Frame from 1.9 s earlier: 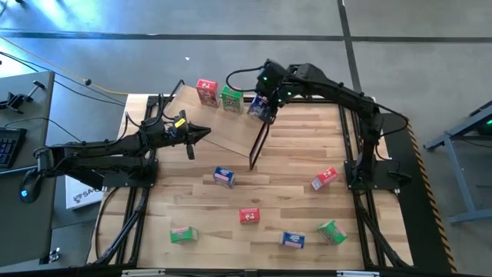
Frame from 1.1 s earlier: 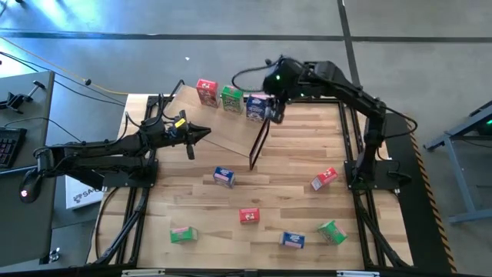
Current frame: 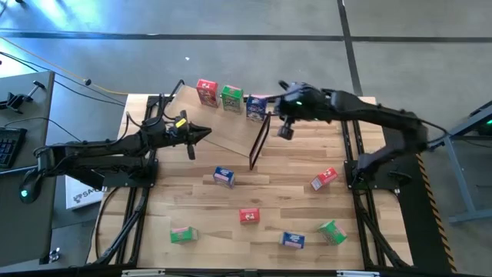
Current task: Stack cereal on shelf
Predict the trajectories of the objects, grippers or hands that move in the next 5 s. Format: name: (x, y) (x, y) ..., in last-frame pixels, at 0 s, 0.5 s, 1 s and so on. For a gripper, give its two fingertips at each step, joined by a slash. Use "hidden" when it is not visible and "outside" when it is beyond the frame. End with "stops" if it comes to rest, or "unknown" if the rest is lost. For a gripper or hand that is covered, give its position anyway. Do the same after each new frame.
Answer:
robot's left gripper: (212, 130)/(212, 131) (216, 139)/(216, 139) (225, 148)/(225, 149) (222, 158)/(221, 166) (219, 163)/(218, 171) (219, 162)/(218, 170) (219, 161)/(218, 173) (220, 166)/(216, 179) stops
robot's right gripper: (274, 112)/(274, 112) (283, 129)/(283, 129) (285, 139)/(285, 139) stops

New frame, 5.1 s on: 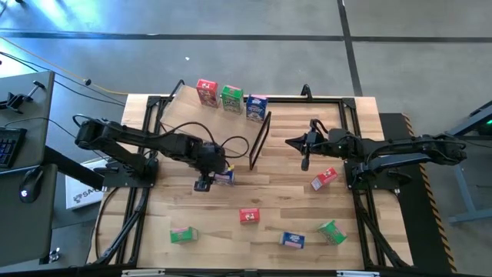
blue cereal box: (224, 176) (222, 173) (220, 170) (218, 166) (222, 165) (224, 165) (224, 165) (224, 165) (223, 158) (236, 131) (243, 122)
robot's left gripper: (217, 167)/(215, 180) (218, 169)/(217, 178) (216, 167)/(215, 175) (212, 159)/(211, 167) (214, 157)/(213, 165) (215, 157)/(214, 165) (217, 157)/(216, 165) (217, 156)/(216, 165) (210, 137)/(211, 151) (205, 138)/(205, 149) (206, 140)/(206, 149)
robot's right gripper: (285, 141)/(285, 141) (285, 143)/(285, 143) (283, 151)/(284, 141) (262, 166)/(263, 153) (236, 176)/(237, 162) (227, 166)/(229, 153) (227, 168)/(229, 156) (226, 167)/(227, 158) (224, 164)/(225, 156) (241, 127)/(244, 119) (246, 124)/(249, 116)

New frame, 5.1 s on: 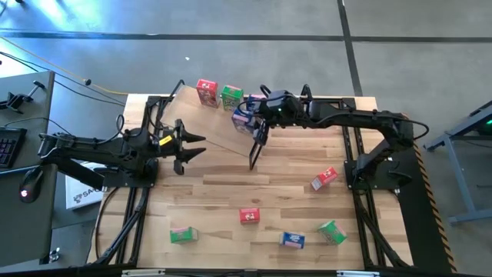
robot's left gripper: (206, 139)/(206, 149) (206, 139)/(206, 148) (210, 136)/(212, 144) (225, 121)/(226, 121) (236, 117)/(236, 118) (239, 122)/(239, 122) (239, 121)/(239, 122) (239, 120)/(240, 120) (240, 115)/(240, 116) (243, 113)/(243, 113) (235, 119)/(235, 120)
robot's right gripper: (246, 124)/(248, 116) (250, 123)/(255, 113) (258, 121)/(264, 109) (272, 134)/(273, 133) (265, 137)/(265, 136) (261, 134)/(262, 134) (260, 134)/(260, 134) (254, 138)/(254, 138) (253, 137)/(253, 136) (253, 137)/(253, 136) (251, 141)/(251, 141)

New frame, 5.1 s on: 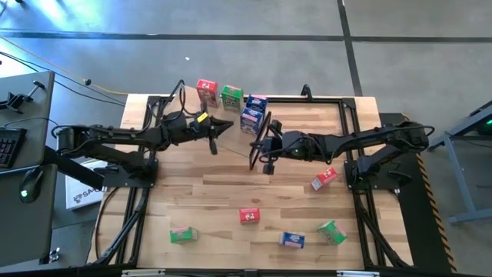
green cereal box: (332, 232) (332, 232) (332, 232) (332, 232) (332, 232) (332, 232) (331, 232) (324, 226) (283, 190) (268, 179) (268, 177)
robot's left gripper: (234, 123)/(234, 124) (234, 128)/(234, 129) (233, 130)/(233, 130) (233, 132)/(233, 133) (233, 132)/(233, 133) (233, 133)/(233, 134) (233, 133)/(233, 134) (233, 133)/(233, 134) (233, 135)/(233, 136) (233, 142)/(233, 142) (233, 142)/(233, 143)
robot's right gripper: (250, 145)/(250, 144) (252, 157)/(252, 157) (282, 157)/(282, 157) (294, 177)/(298, 168) (318, 224)/(329, 215) (328, 233)/(341, 226) (332, 238)/(344, 231) (328, 231)/(335, 227) (292, 187)/(295, 180) (275, 180)/(276, 172) (267, 176)/(269, 163)

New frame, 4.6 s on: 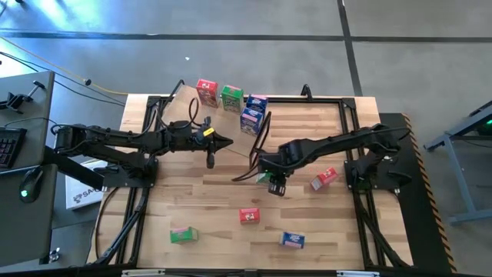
green cereal box: (267, 178) (269, 177) (269, 177) (269, 177) (268, 177) (264, 180) (262, 182) (262, 182) (260, 181) (249, 178) (221, 141)
robot's left gripper: (233, 142)/(233, 142) (233, 142)/(233, 143) (234, 149)/(234, 149) (247, 163)/(246, 167) (257, 169)/(256, 178) (259, 173)/(257, 183) (257, 174)/(256, 186) (258, 172)/(257, 186) (259, 176)/(258, 185) (246, 172)/(244, 180) (217, 133)/(216, 142)
robot's right gripper: (273, 180)/(275, 172) (270, 173)/(272, 161) (288, 168)/(288, 166) (281, 158)/(281, 158) (274, 163)/(274, 163) (268, 170)/(268, 170) (265, 173)/(265, 173) stops

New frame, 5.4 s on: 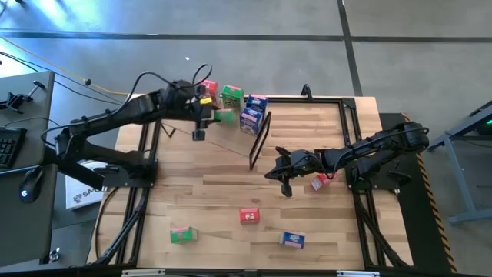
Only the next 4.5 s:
robot's left gripper: (220, 111)/(220, 120) (219, 103)/(219, 115) (219, 95)/(219, 108) (205, 102)/(206, 105) (211, 102)/(212, 104) (218, 100)/(218, 101) (208, 106)/(209, 108) (216, 123)/(216, 124) stops
robot's right gripper: (265, 177)/(265, 177) (265, 177)/(265, 177) (265, 177)/(265, 177) (265, 177)/(265, 177) (265, 177)/(265, 177) (265, 177)/(265, 177) (265, 176)/(265, 176) (285, 171)/(285, 169) (327, 176)/(328, 162) (331, 179)/(330, 165)

